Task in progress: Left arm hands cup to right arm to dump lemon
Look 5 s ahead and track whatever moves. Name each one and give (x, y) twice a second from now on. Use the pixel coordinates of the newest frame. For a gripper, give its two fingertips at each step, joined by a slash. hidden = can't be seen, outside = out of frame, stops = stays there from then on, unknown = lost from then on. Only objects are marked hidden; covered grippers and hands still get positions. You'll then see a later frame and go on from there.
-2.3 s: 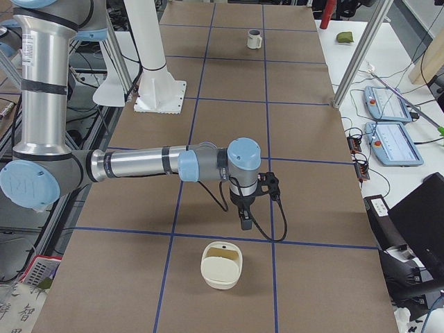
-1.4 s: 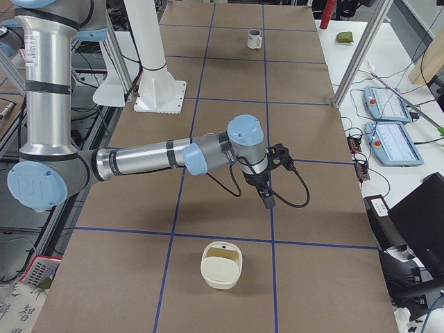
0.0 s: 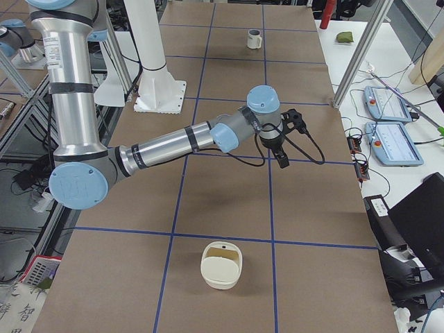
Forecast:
white mug: (255, 39) (255, 39) (255, 39) (255, 39) (258, 36) (262, 32) (271, 30) (281, 28) (285, 33) (283, 41) (280, 48)
robot's left gripper: (262, 0)/(259, 6) (258, 21)/(257, 26) (256, 28)/(255, 33) (256, 33)/(255, 34) (255, 31)/(255, 32) (260, 26)/(260, 26) (271, 21)/(271, 21) (279, 20)/(280, 20) (280, 33)/(281, 33) (278, 40)/(279, 39) (274, 44)/(274, 44)
robot's right gripper: (272, 148)/(283, 166) (270, 143)/(280, 161) (269, 143)/(279, 161) (269, 143)/(279, 161) (270, 141)/(281, 159) (280, 134)/(294, 149) (286, 117)/(303, 128) (285, 88)/(300, 93) (278, 67)/(291, 70) (269, 59)/(281, 62) (266, 60)/(278, 60)

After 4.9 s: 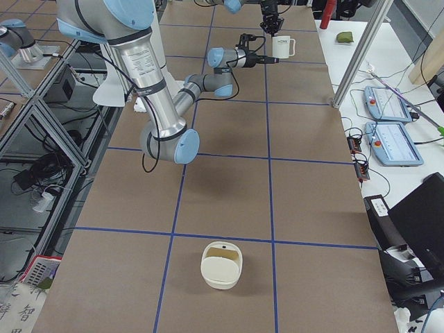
white mug: (282, 47) (277, 51) (275, 52) (274, 53) (273, 53) (272, 53) (272, 53) (272, 53) (272, 56) (274, 63) (276, 75)
robot's left gripper: (275, 43)/(276, 43) (271, 47)/(271, 47) (268, 48)/(269, 48) (267, 48)/(268, 48) (266, 49)/(267, 49) (266, 49)/(266, 49) (265, 48)/(266, 48) (265, 48)/(266, 48) (262, 43)/(271, 42) (266, 30)/(274, 30) (269, 20)/(270, 24)
robot's right gripper: (267, 60)/(278, 61) (266, 61)/(277, 60) (266, 61)/(277, 60) (266, 61)/(277, 60) (266, 61)/(277, 60) (267, 61)/(278, 60) (267, 61)/(278, 60) (268, 62)/(278, 61) (268, 63)/(278, 63) (269, 70)/(278, 74) (273, 77)/(282, 84)

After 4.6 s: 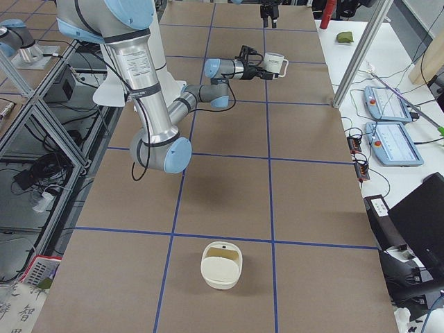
white mug: (274, 64) (276, 77) (278, 91) (266, 118) (249, 152) (234, 180) (225, 203) (221, 212) (220, 216) (221, 218) (225, 220)
yellow lemon: hidden hidden hidden hidden hidden (233, 178) (223, 200) hidden hidden hidden hidden
robot's left gripper: (267, 29)/(274, 30) (269, 18)/(270, 23) (271, 4)/(267, 11) stops
robot's right gripper: (269, 71)/(278, 76) (273, 79)/(282, 86) (271, 95)/(280, 104) (258, 107)/(264, 121) (243, 142)/(248, 160) (228, 177)/(231, 198) (223, 191)/(224, 212) (217, 200)/(216, 220) (220, 200)/(218, 217) (221, 202)/(219, 214) (227, 207)/(225, 214)

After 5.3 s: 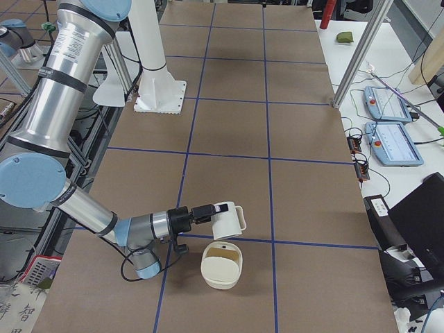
white mug: (227, 221) (225, 224) (224, 226) (222, 225) (220, 224) (218, 222) (216, 216) (212, 215) (207, 216) (214, 206) (225, 200)
robot's right gripper: (229, 207)/(228, 212) (228, 211)/(227, 210) (226, 218)/(225, 213) (226, 219)/(225, 212) (224, 219)/(222, 214) (219, 205)/(218, 211) (214, 197)/(216, 215) (209, 201)/(213, 222) (204, 206)/(211, 228) (207, 204)/(215, 224) (222, 186)/(230, 206)

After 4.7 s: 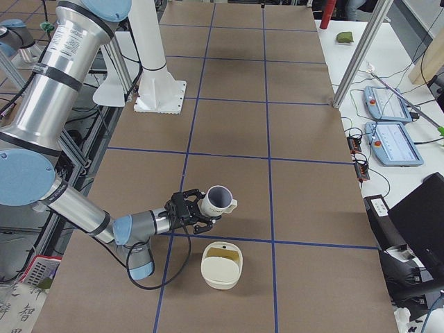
white mug: (217, 201) (230, 199) (243, 196) (258, 192) (282, 180) (304, 165) (319, 147) (321, 125) (315, 106) (307, 89) (300, 71)
robot's left gripper: (267, 4)/(263, 10) (267, 4)/(263, 10) (267, 4)/(263, 10) (267, 4)/(263, 10) (267, 4)/(263, 10) (268, 4)/(263, 10) (268, 4)/(263, 10) (269, 4)/(265, 10) (276, 6)/(274, 12) (280, 19)/(281, 23) (285, 31)/(290, 32)
robot's right gripper: (213, 196)/(221, 216) (226, 183)/(234, 203) (230, 188)/(237, 209) (258, 183)/(262, 205) (281, 170)/(286, 193) (295, 164)/(302, 184) (308, 146)/(318, 163) (309, 126)/(321, 140) (303, 106)/(316, 114) (297, 90)/(308, 97) (291, 76)/(301, 83)

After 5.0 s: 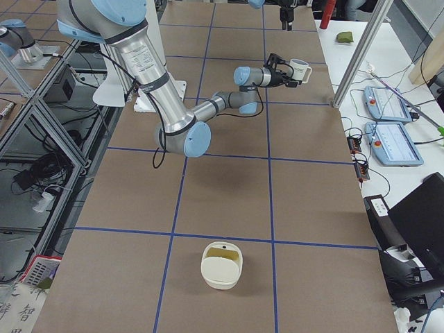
white mug: (300, 71) (294, 69) (288, 67) (286, 68) (284, 66) (283, 65) (280, 63) stops
robot's left gripper: (285, 31)/(290, 32) (282, 41)/(290, 41) (280, 47)/(287, 47) (279, 53)/(283, 53) (278, 55)/(281, 55) stops
robot's right gripper: (291, 76)/(301, 83) (286, 71)/(295, 77) (282, 74)/(292, 77) (281, 75)/(290, 76) (280, 73)/(290, 74) (278, 72)/(288, 73) (275, 70)/(285, 72) stops

